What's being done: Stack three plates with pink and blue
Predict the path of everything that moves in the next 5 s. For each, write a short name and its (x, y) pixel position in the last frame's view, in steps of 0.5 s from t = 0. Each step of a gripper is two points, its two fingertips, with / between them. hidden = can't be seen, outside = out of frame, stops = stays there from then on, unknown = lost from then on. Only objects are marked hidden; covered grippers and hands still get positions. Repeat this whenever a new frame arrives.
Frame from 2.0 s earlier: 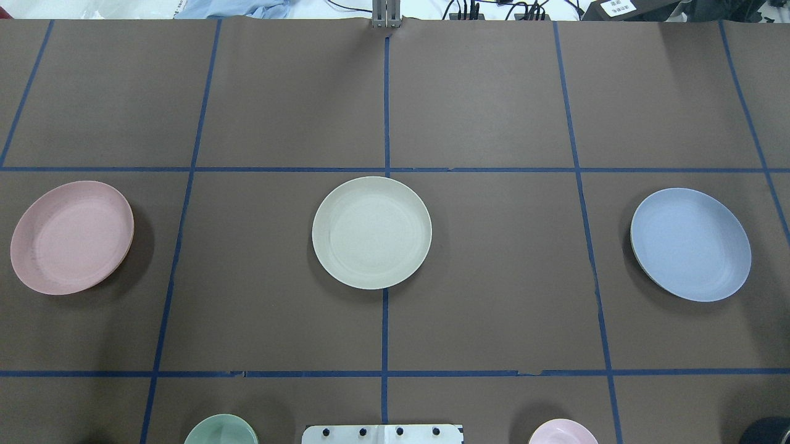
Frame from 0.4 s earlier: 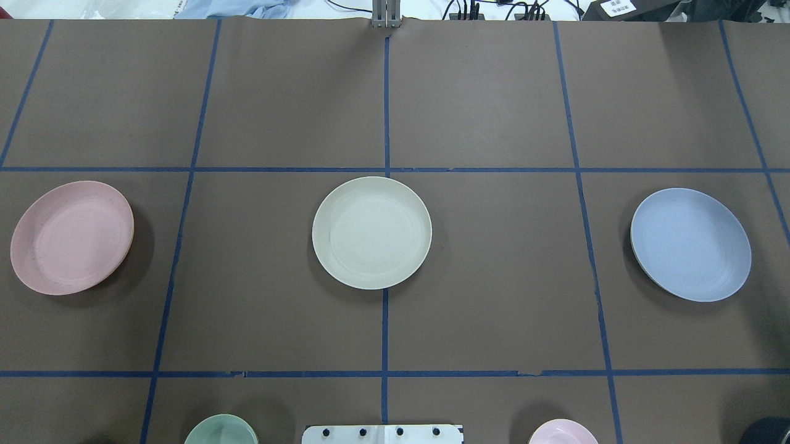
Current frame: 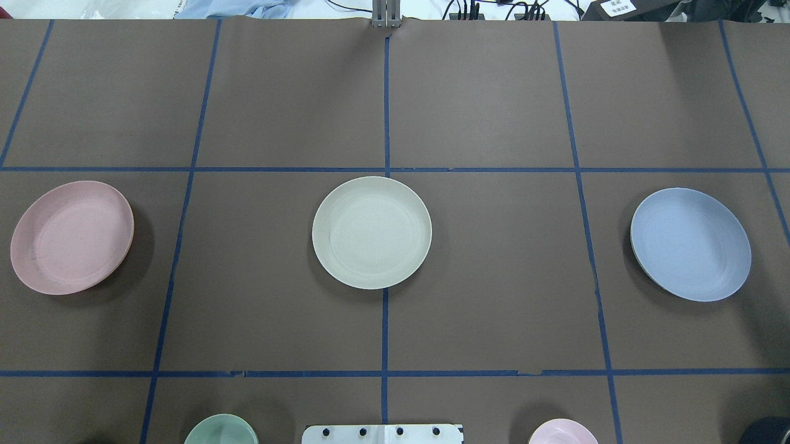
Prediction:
pink plate: (72, 237) (72, 237) (72, 237) (79, 240) (86, 243) (94, 245) (193, 230) (295, 214) (364, 210) (374, 217) (372, 221)
robot's left gripper: outside outside/(9, 167) outside/(25, 207) (5, 216)/(41, 233) (33, 226)/(40, 229) (50, 214)/(52, 215) (93, 156)/(94, 157) (232, 170)/(234, 170) (313, 195)/(315, 195) (320, 203)/(322, 203) (317, 205)/(319, 205)

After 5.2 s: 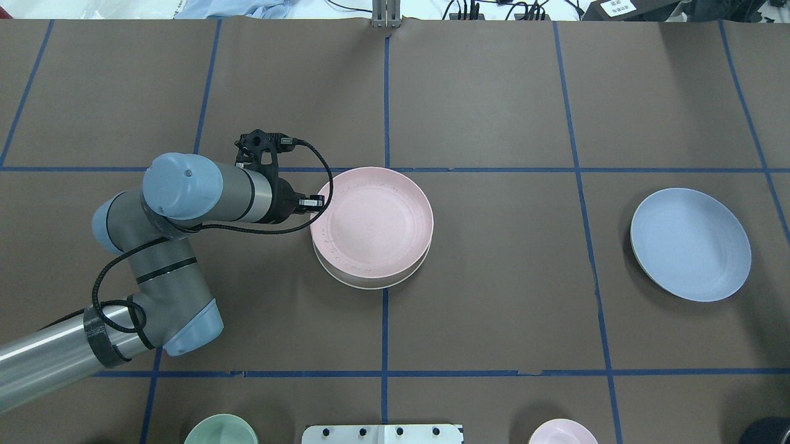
blue plate: (690, 244) (690, 244) (690, 244) (690, 244) (690, 244) (690, 244) (684, 249) (633, 232) (551, 195) (480, 177) (432, 197)
robot's left gripper: (317, 207)/(319, 207) (312, 206)/(325, 206) (256, 191)/(295, 202) (134, 137)/(167, 163) (68, 114)/(100, 146) stops
robot's right gripper: outside outside outside (758, 190)/outside (731, 232)/(772, 229) (730, 251)/(761, 247) (736, 250)/(740, 250) (697, 216)/(699, 216) (613, 171)/(614, 172) (526, 180)/(528, 180) (457, 221)/(459, 222)

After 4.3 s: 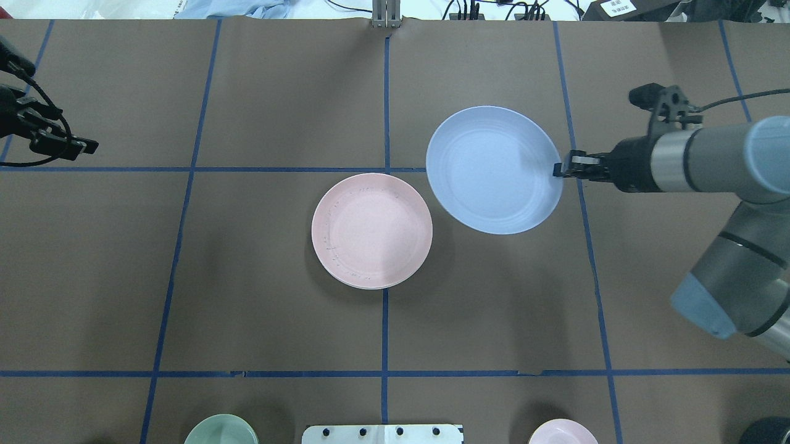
blue plate: (495, 170) (448, 190) (401, 210) (374, 223) (372, 228) stops
robot's left gripper: (62, 116)/(95, 147) (62, 117)/(95, 148) (63, 117)/(96, 148) (64, 118)/(97, 149) (65, 120)/(98, 150) (63, 120)/(96, 150) (41, 121)/(75, 150) outside/(36, 152) outside outside outside
robot's right gripper: (555, 172)/(557, 173) (473, 209)/(475, 210) (443, 229)/(445, 230) (430, 230)/(432, 230) (421, 230)/(441, 235) (426, 203)/(472, 214) (514, 139)/(564, 139) (676, 120)/(723, 105) outside outside outside

